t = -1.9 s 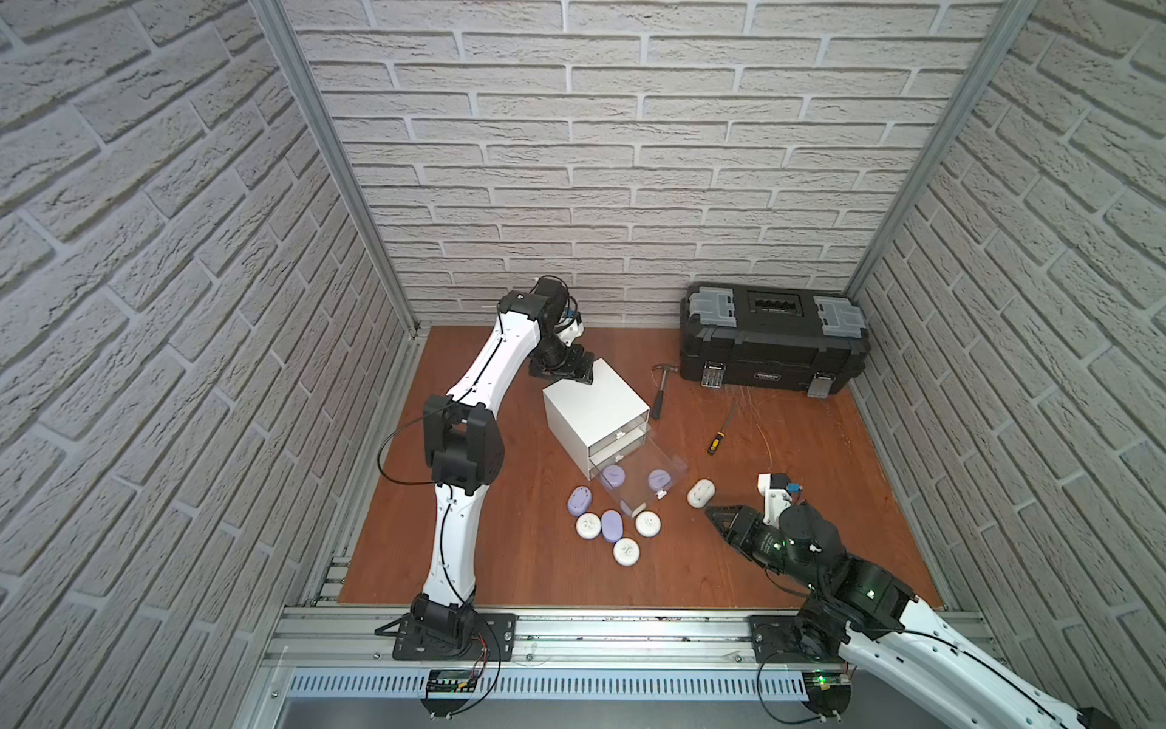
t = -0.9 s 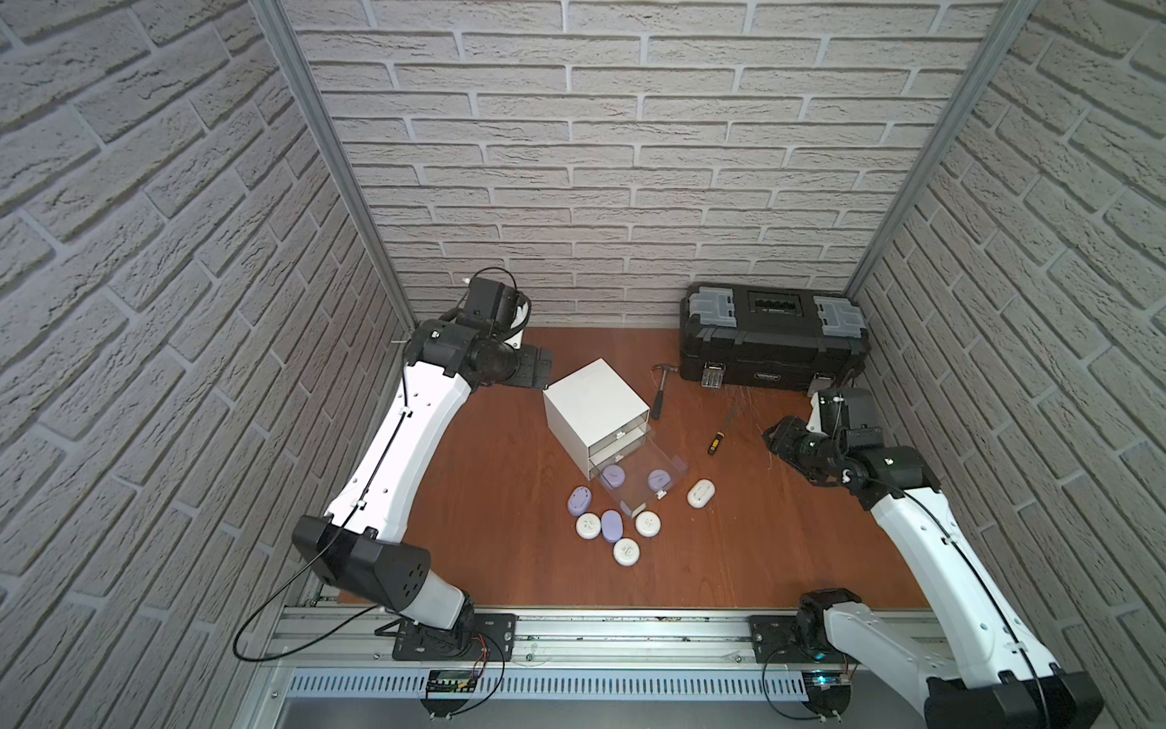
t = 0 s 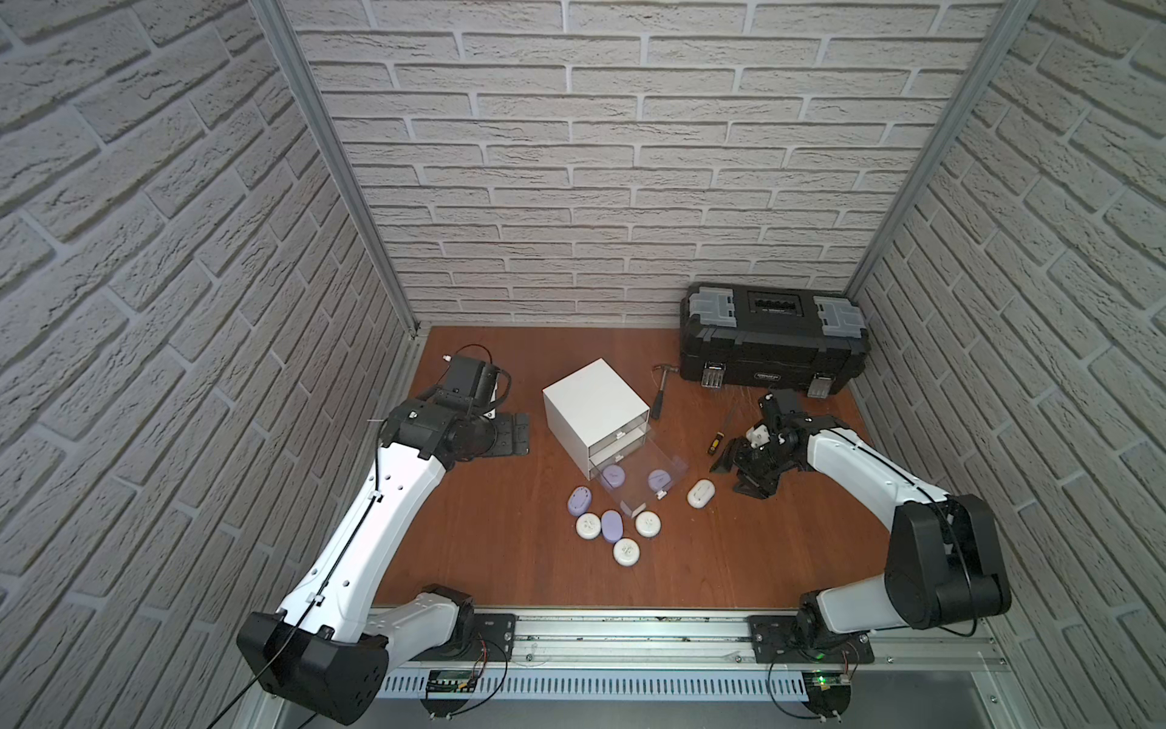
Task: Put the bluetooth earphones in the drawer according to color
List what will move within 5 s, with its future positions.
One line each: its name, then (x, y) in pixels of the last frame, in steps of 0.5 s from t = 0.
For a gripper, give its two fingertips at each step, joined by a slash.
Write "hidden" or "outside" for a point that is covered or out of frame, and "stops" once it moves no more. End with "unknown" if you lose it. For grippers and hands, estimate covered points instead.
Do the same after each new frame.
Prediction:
white oval earphone case: (701, 492) (701, 492) (701, 493) (704, 495) (718, 491) (709, 468) (684, 459) (659, 463) (633, 466) (624, 467) (621, 468)
robot's right gripper: (711, 471)/(733, 488) (702, 479)/(727, 497) (692, 483)/(719, 500) (694, 490)/(715, 502) (703, 491)/(720, 500) (706, 455)/(724, 462) (661, 450)/(678, 454) (631, 466)/(648, 469) (618, 462)/(635, 465) stops

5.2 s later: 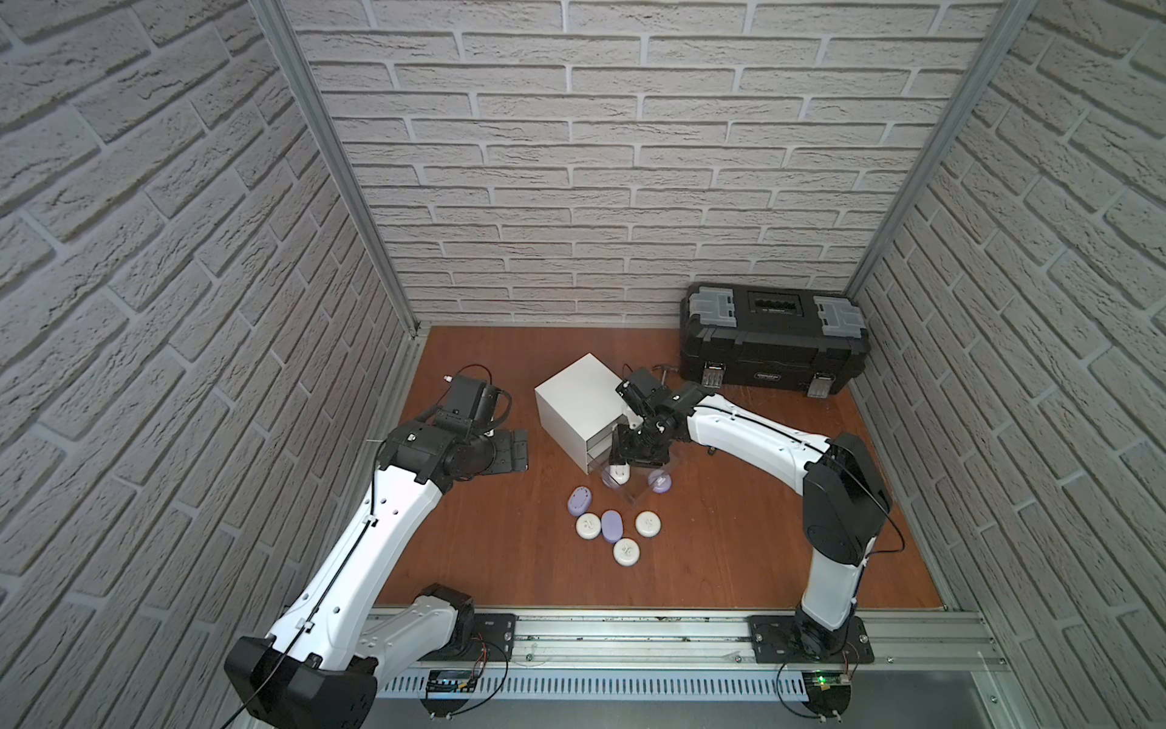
robot's left gripper: (472, 458)/(523, 452) (474, 460)/(525, 455) (533, 508)/(578, 512) (557, 517)/(596, 516) (563, 521)/(600, 517) (564, 530)/(602, 525) (560, 538)/(595, 533) (567, 531)/(595, 528) (570, 536)/(595, 533) (571, 507)/(598, 506) (625, 430)/(650, 434)
robot's right gripper: (610, 462)/(631, 464) (616, 460)/(637, 462) (674, 460)/(696, 461) (690, 457)/(712, 459) (698, 459)/(720, 463) (700, 463)/(722, 466) (698, 463)/(720, 467) (698, 463)/(720, 467) (697, 464)/(718, 468) (698, 464)/(720, 468) (711, 462)/(732, 468)

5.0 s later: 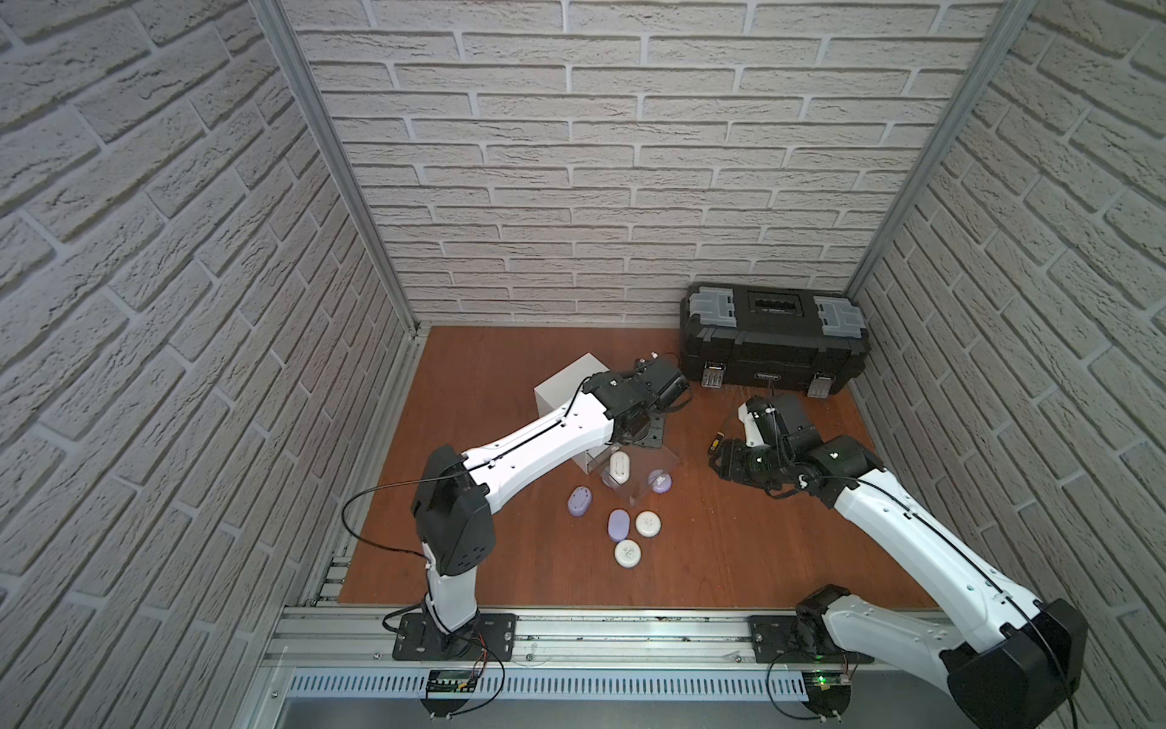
robot's left gripper: (625, 430)/(650, 434) (635, 438)/(658, 443) (635, 447)/(658, 453) (625, 449)/(647, 454) (624, 444)/(652, 451) (621, 417)/(659, 425) (539, 447)/(582, 449) (518, 461)/(562, 460) stops
robot's right gripper: (711, 462)/(732, 468) (720, 463)/(742, 469) (721, 465)/(742, 471) (720, 466)/(741, 472) (719, 466)/(740, 473) (706, 490)/(726, 495) (673, 535)/(699, 526) (652, 542)/(675, 522) (636, 537)/(659, 516) stops

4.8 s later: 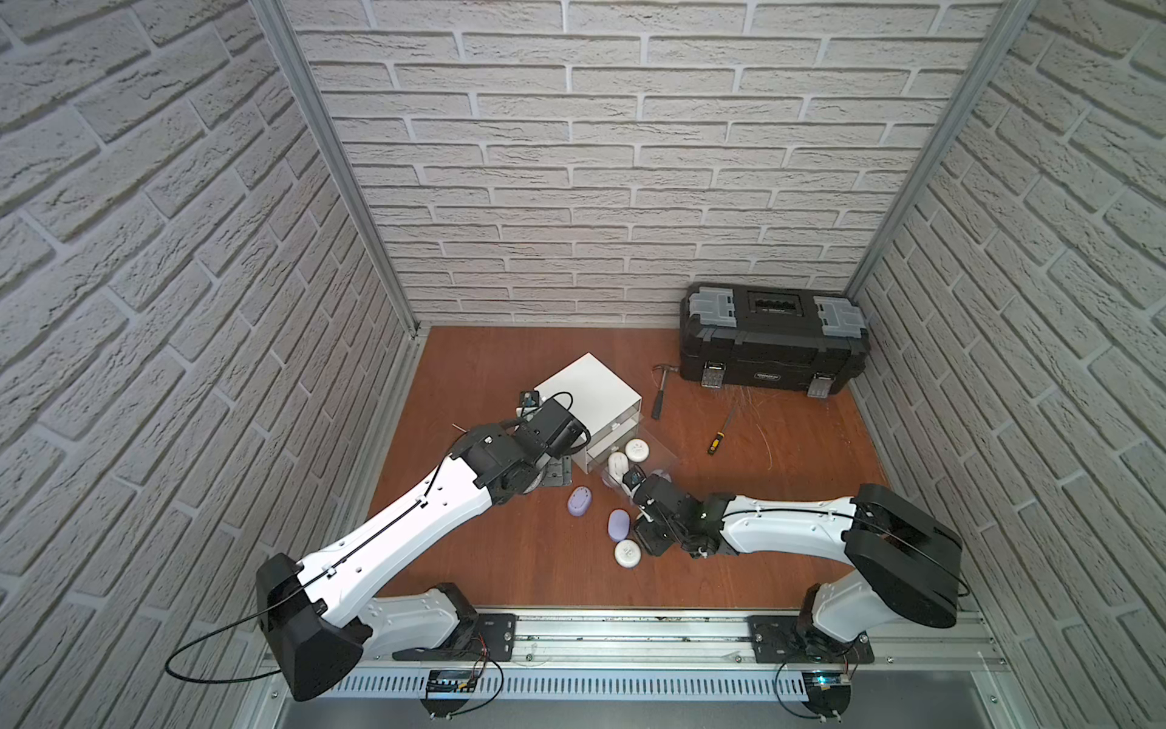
white round earphone case: (647, 523) (655, 523) (662, 490) (656, 470) (647, 460) hidden hidden hidden hidden (650, 457) (653, 458)
robot's left gripper: (513, 464)/(557, 461) (512, 465)/(556, 463) (514, 466)/(557, 463) (512, 467)/(555, 464) (509, 471)/(553, 467) (508, 473)/(551, 469) (505, 475)/(549, 471) (504, 475)/(548, 472) (504, 475)/(548, 472) (502, 477)/(546, 474) (524, 486)/(567, 484)
robot's right gripper: (635, 532)/(655, 513) (639, 533)/(657, 516) (655, 503)/(674, 485) (646, 459)/(666, 447) (636, 465)/(655, 453) (628, 469)/(647, 457) (632, 471)/(651, 459) (640, 463)/(659, 452) (642, 460)/(662, 449) (642, 452)/(667, 440) (665, 458)/(690, 446)

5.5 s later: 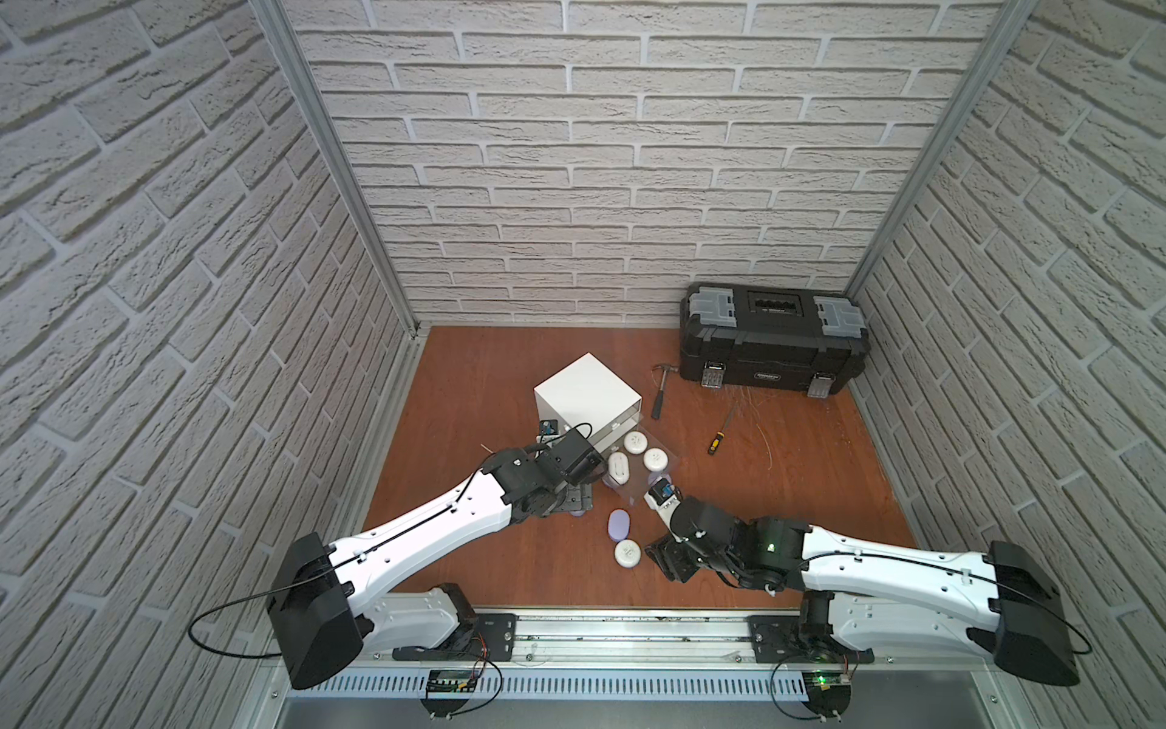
robot's left gripper: (534, 491)/(580, 488) (514, 497)/(560, 489) stops
robot's right gripper: (647, 550)/(670, 530) (619, 563)/(641, 539) (615, 566)/(638, 541) (618, 565)/(637, 544) (628, 553)/(645, 533) (638, 463)/(659, 448) (634, 469)/(653, 456) (633, 471)/(652, 458) stops

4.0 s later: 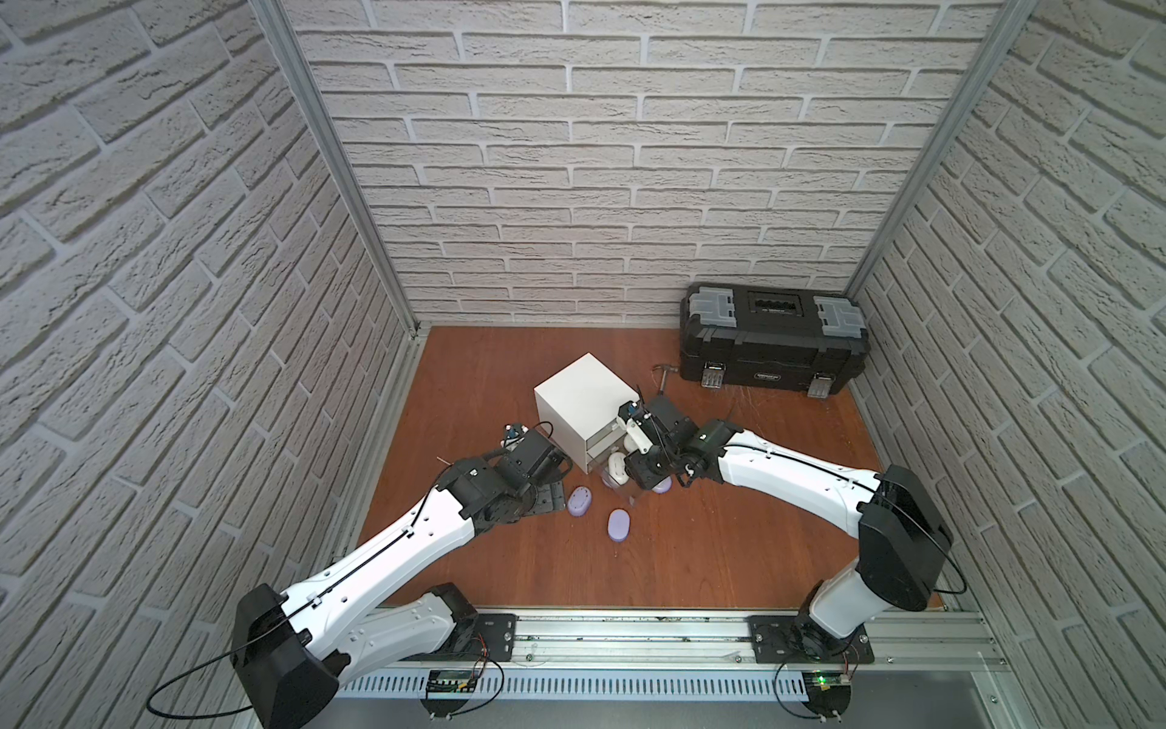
robot's left gripper: (508, 498)/(554, 489) (508, 499)/(554, 490) (508, 499)/(554, 491) (508, 500)/(554, 491) (508, 500)/(554, 491) (508, 499)/(553, 490) (507, 499)/(553, 490) (490, 417)/(541, 407) (515, 361)/(557, 354) (540, 354)/(577, 350) (553, 366)/(586, 364)
robot's right gripper: (628, 470)/(647, 457) (628, 472)/(647, 459) (630, 478)/(648, 465) (631, 480)/(649, 467) (631, 480)/(649, 467) (630, 480)/(651, 465) (636, 461)/(657, 449) (684, 466)/(685, 466) (685, 488)/(686, 488) stops

